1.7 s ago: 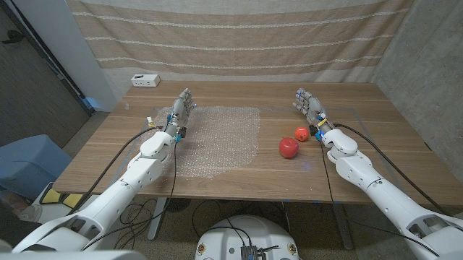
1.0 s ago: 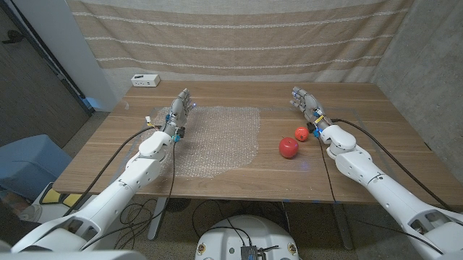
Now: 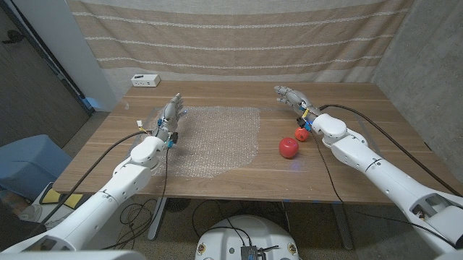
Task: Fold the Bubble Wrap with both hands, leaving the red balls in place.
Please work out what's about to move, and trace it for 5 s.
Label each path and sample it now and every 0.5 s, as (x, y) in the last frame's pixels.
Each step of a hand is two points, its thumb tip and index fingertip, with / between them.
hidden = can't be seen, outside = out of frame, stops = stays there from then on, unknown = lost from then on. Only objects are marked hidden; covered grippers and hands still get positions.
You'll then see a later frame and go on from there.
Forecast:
left hand: (176, 97)/(179, 93) (167, 104)/(171, 99) (159, 111)/(164, 106) (151, 119)/(157, 114) (146, 126)/(152, 121) (141, 133)/(145, 129) (139, 140)/(134, 139) (136, 146)/(124, 150) (133, 152)/(116, 159) (132, 153)/(115, 161) (138, 143)/(123, 150)
right hand: (277, 100)/(274, 88) (268, 100)/(264, 89) (261, 101)/(255, 90) (255, 104)/(248, 94) (247, 107)/(242, 99) (240, 109)/(239, 103) (240, 112)/(239, 106) (240, 115)/(239, 109) stops

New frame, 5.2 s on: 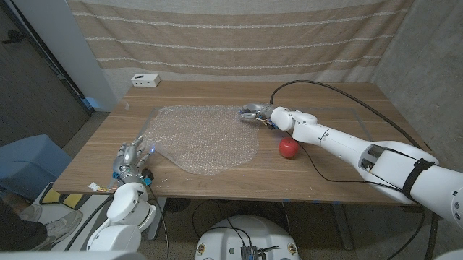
clear bubble wrap sheet: (202, 137) (202, 137) (201, 138) (199, 136) (199, 136) (201, 138) (206, 135) (214, 131) (222, 129) (231, 129) (236, 132)
left hand: (141, 137)/(127, 144) (140, 131)/(146, 150) (143, 136)/(156, 158) (138, 144)/(146, 154) (141, 143)/(146, 150) (149, 132)/(153, 138) (162, 117)/(163, 120) (178, 102)/(174, 99) (197, 92)/(192, 87) (219, 91)/(216, 86) (237, 99)/(234, 95)

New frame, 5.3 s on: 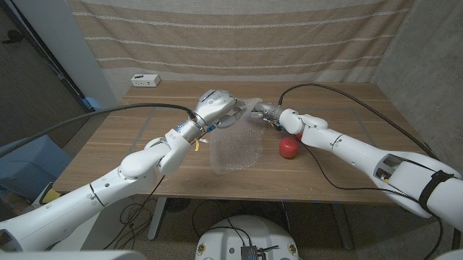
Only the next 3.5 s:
left hand: (245, 108)/(242, 105) (248, 123)/(246, 118) (249, 130)/(247, 126) (251, 134)/(249, 130) (254, 131)/(252, 122) (257, 126)/(256, 112) (244, 107)/(243, 94) (225, 84)/(224, 76)
right hand: (249, 116)/(250, 110) (251, 114)/(252, 107) (255, 108)/(255, 97) (261, 96)/(266, 85) (267, 90)/(273, 78) (273, 84)/(278, 73) (275, 80)/(280, 71) (274, 77)/(279, 72)

